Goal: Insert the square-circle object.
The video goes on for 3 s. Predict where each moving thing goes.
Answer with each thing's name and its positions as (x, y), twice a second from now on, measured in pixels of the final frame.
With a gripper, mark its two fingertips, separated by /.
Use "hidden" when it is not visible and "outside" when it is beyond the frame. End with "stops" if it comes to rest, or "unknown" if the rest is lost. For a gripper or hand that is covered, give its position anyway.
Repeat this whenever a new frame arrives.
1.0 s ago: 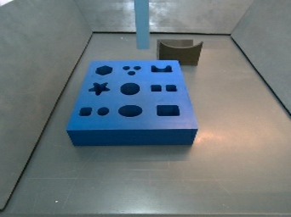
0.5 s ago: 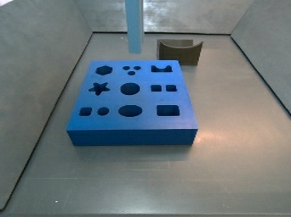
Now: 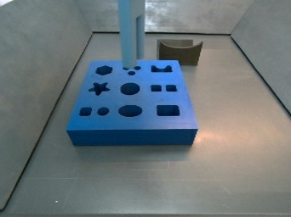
light blue square-circle peg: (132, 10) (111, 27) (108, 35) (99, 51) (78, 71) (83, 79) (88, 87)
gripper: outside (117, 1)/outside (109, 12)/(97, 4) (96, 30)/(95, 19) (66, 60)/(74, 46) (70, 63)/(77, 50) (80, 72)/(87, 59)

